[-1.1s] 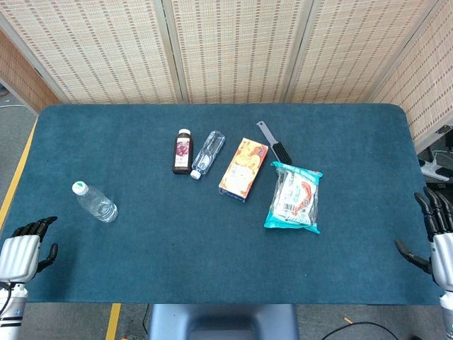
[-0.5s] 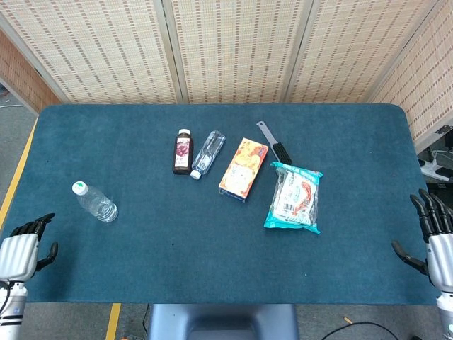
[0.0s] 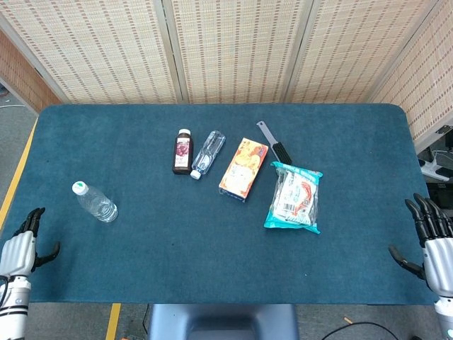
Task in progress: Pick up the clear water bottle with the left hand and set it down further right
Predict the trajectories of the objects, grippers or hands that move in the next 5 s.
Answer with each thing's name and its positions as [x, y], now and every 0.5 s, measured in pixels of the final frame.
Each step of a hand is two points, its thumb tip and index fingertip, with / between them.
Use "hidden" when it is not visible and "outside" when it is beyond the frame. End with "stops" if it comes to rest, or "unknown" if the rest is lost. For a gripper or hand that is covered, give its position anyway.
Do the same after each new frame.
clear water bottle with white-green cap: [96, 202] [96, 202] [97, 201] [105, 201] [86, 191] [70, 184] [81, 181] [76, 184] [86, 184] [72, 181] [74, 184]
left robot hand: [58, 243]/[45, 208] [89, 216]/[71, 190] [103, 209]/[83, 189] [109, 204]/[90, 185] [92, 192]/[72, 174] [78, 185]/[64, 165] [80, 180]/[71, 163] [79, 183]/[62, 166] [86, 183]/[74, 167] [77, 180]/[57, 165] [80, 184]/[59, 168]
right robot hand: [390, 247]/[406, 200] [387, 248]/[401, 201] [386, 248]/[399, 201] [384, 249]/[396, 202] [382, 249]/[393, 202] [381, 249]/[391, 202] [380, 249]/[389, 202] stops

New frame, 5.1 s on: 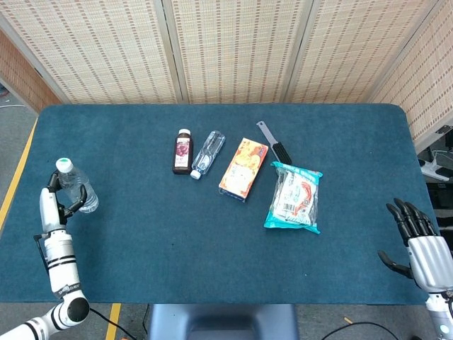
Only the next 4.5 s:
clear water bottle with white-green cap: [77, 186] [65, 173] [88, 183] [103, 189] [109, 195] [113, 199] [114, 201] stops
left robot hand: [83, 186]/[62, 170] [71, 174]/[45, 159] [93, 183]/[71, 169] [107, 188]/[85, 176] [113, 195]/[92, 183] [119, 200]/[95, 184] [121, 206]/[98, 181] [121, 213]/[100, 184] [116, 220]/[96, 190] [96, 223]/[83, 190]

